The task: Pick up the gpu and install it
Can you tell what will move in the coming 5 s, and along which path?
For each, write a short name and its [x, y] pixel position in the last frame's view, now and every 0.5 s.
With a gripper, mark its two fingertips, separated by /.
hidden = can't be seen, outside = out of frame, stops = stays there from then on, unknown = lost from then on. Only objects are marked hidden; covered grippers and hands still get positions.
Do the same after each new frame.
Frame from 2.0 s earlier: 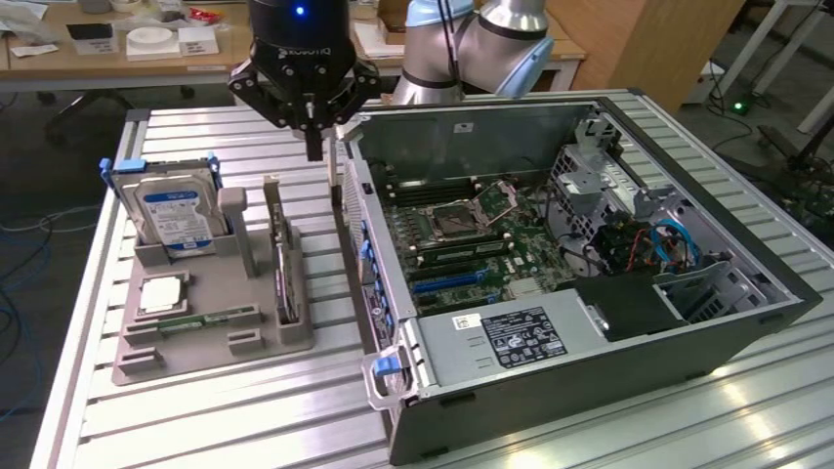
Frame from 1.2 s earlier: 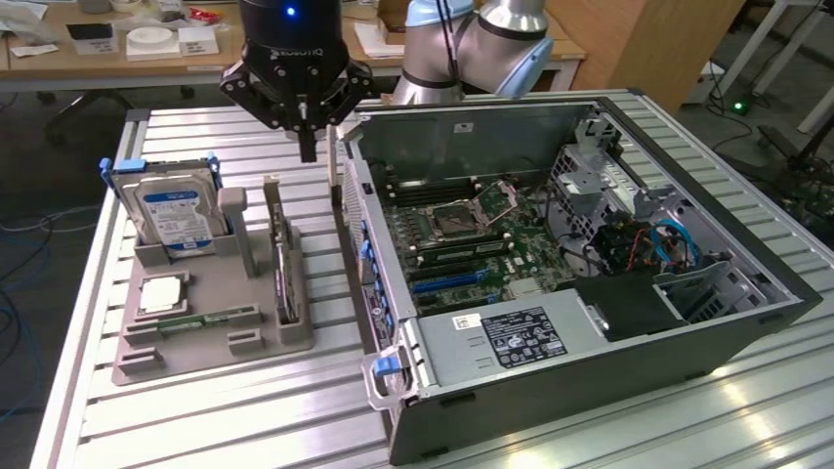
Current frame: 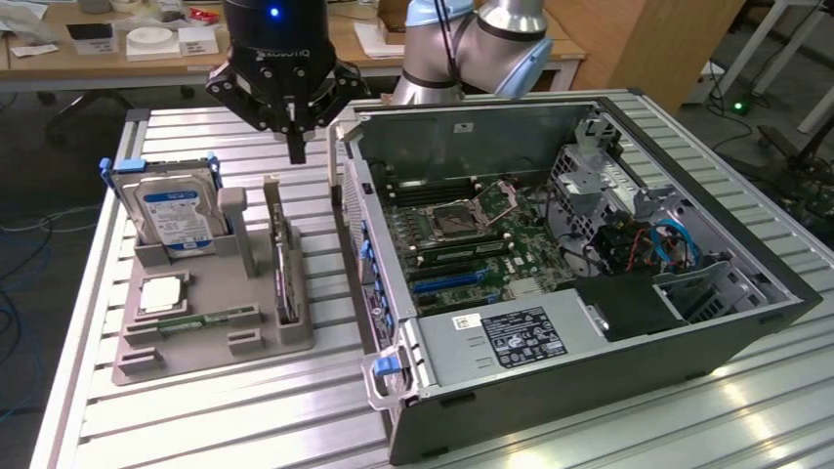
gripper: [299, 160]/[298, 160] [294, 161]/[294, 161] [289, 162]/[289, 162] [286, 162]/[285, 162] [280, 163]/[280, 163] [274, 164]/[274, 164] [265, 165]/[265, 165] [256, 166]/[256, 166] stops

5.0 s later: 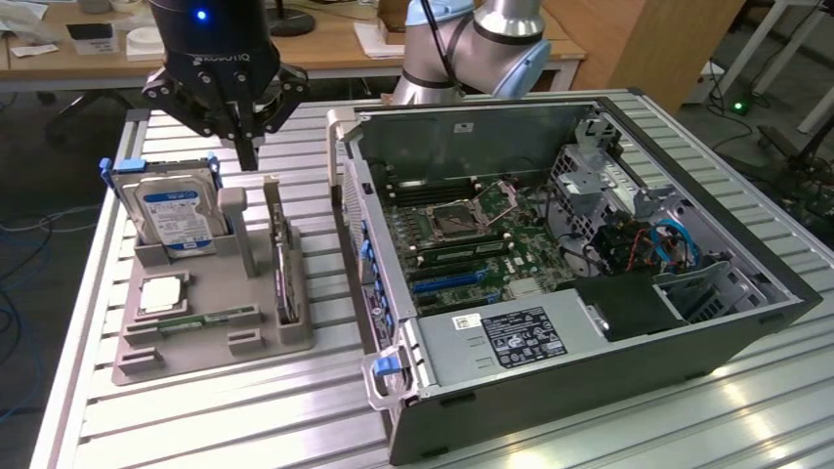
gripper: [250, 167]/[250, 167] [255, 167]/[245, 167] [267, 165]/[233, 167] [276, 163]/[222, 166] [279, 162]/[218, 167] [279, 167]/[219, 172] [279, 169]/[218, 175] [279, 171]/[219, 177] [280, 173]/[220, 179] [280, 177]/[221, 182] [281, 180]/[222, 186]

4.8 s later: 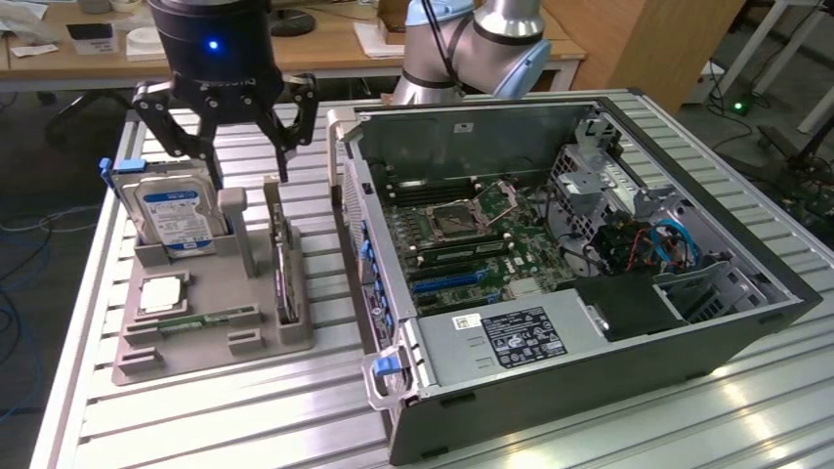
gripper: [281, 179]/[222, 185] [282, 182]/[223, 188] [282, 185]/[224, 191] [283, 188]/[225, 194] [283, 190]/[225, 196] [283, 193]/[226, 199] [284, 195]/[227, 201] [284, 197]/[227, 203] stops

